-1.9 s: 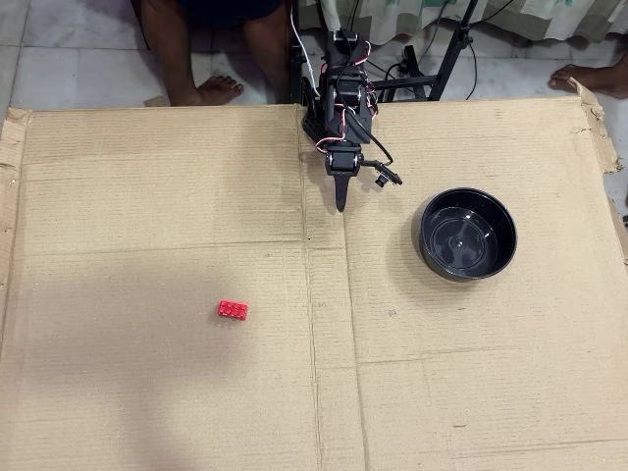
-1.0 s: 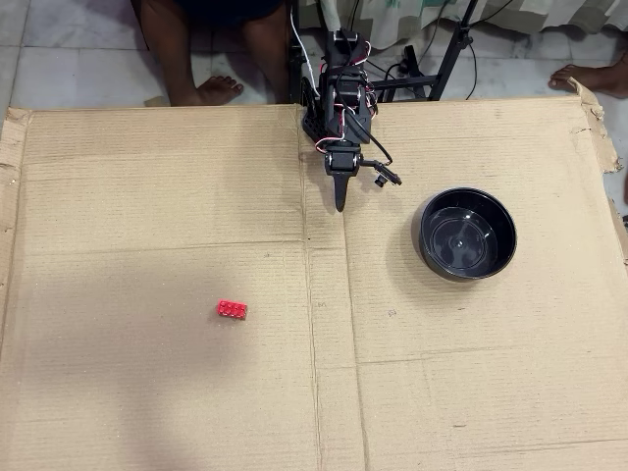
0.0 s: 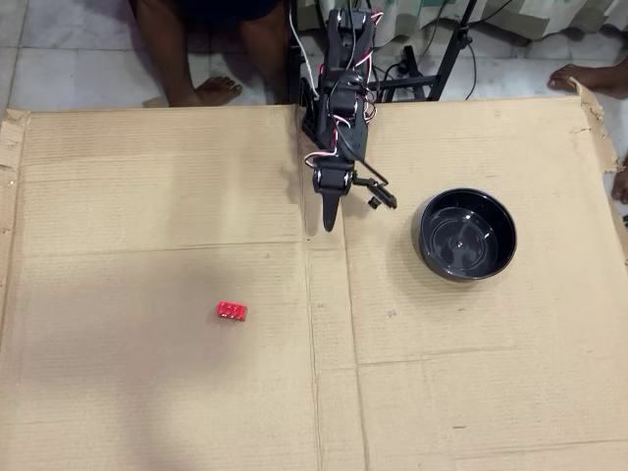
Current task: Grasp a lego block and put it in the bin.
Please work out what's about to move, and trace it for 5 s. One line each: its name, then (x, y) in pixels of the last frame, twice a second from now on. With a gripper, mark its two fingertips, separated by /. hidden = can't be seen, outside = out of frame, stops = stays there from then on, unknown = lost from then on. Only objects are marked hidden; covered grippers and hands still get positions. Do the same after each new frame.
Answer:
red lego block: (233, 310) (233, 310) (233, 310) (233, 310) (233, 310) (233, 310) (233, 310) (233, 310) (232, 306) (233, 302) (256, 286)
gripper: (329, 230)/(329, 231) (281, 271)/(276, 279) (231, 297)/(218, 308) (220, 280)/(198, 297) (239, 272)/(216, 295) (245, 295)/(225, 319) (243, 306)/(224, 330) (241, 308)/(226, 326) (237, 306)/(228, 316) (237, 305)/(231, 312) (257, 286)/(251, 293)

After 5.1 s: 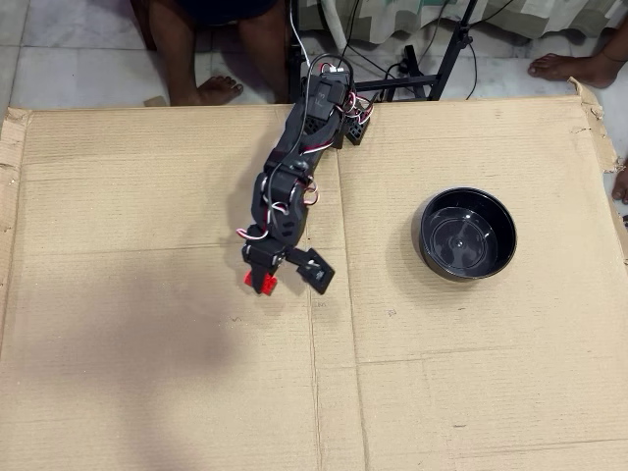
red lego block: (261, 283) (339, 270) (419, 252) (468, 219) (480, 193) (470, 247) stops
gripper: (266, 284)/(260, 292) (341, 272)/(338, 281) (431, 254)/(432, 262) (471, 217)/(475, 226) (481, 191)/(485, 199) (477, 186)/(490, 211) (427, 182)/(430, 207) (373, 183)/(361, 200) (355, 207)/(339, 214) (352, 213)/(338, 221) (350, 212)/(350, 212)

